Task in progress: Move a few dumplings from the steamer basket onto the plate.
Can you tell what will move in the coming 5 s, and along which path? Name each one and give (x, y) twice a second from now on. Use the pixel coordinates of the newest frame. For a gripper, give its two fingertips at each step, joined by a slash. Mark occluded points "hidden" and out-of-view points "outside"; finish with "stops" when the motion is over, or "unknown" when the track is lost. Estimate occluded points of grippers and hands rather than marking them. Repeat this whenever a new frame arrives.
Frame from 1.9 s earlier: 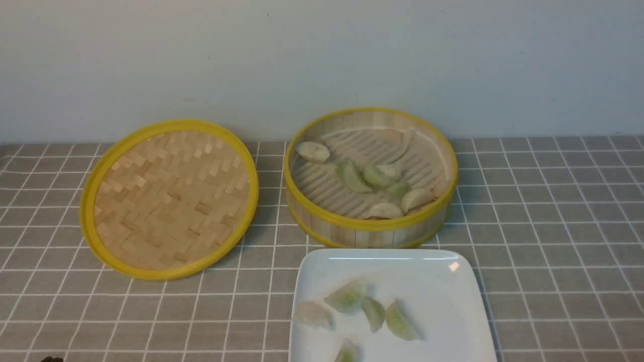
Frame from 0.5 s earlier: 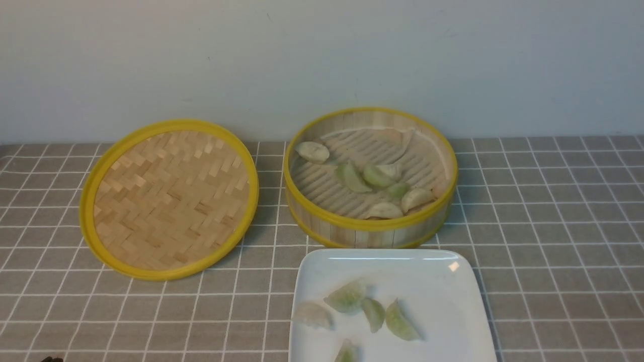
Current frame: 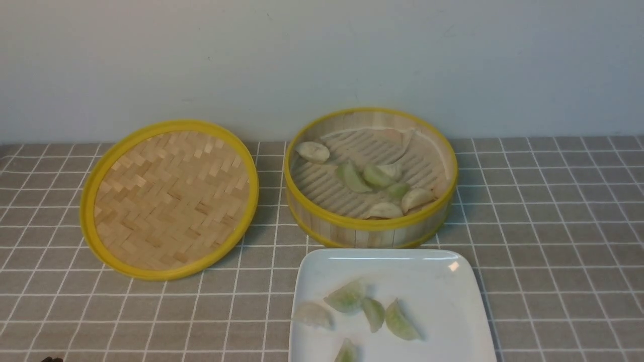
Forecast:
white dumpling: (383, 211) (383, 211) (383, 211) (383, 211) (383, 212) (383, 174) (390, 204) (399, 253) (408, 303) stops
robot's right gripper: outside (564, 164)/(564, 164) (417, 163)/(424, 161) (373, 204)/(403, 190) (372, 224)/(399, 209) (368, 184)/(384, 177) (420, 276)/(439, 268) (385, 250)/(429, 235) (380, 187)/(414, 168) (395, 202)/(429, 187) (396, 208)/(418, 197)

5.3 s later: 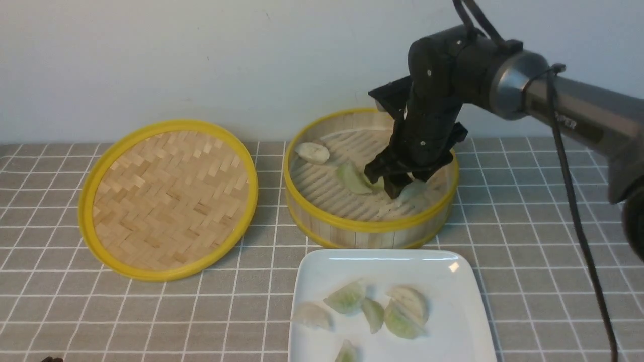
white dumpling: (409, 189) (407, 257) (405, 326) (404, 352) stops
green dumpling: hidden hidden (396, 192) (396, 192) (397, 192) (399, 193) hidden (378, 324) (371, 334) (366, 341) (366, 341)
robot's right gripper: (394, 191)/(417, 180) (395, 163)/(421, 155) (399, 344)/(425, 332) (361, 237)/(410, 214) (385, 188)/(417, 172) (382, 203)/(406, 191) (376, 170)/(396, 161) (371, 276)/(394, 264) (359, 334)/(397, 309) (449, 179)/(454, 177) outside

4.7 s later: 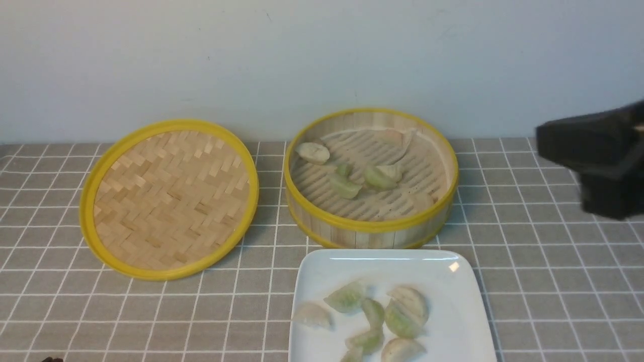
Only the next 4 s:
robot's right gripper: (548, 135)/(548, 135) outside outside outside outside stops

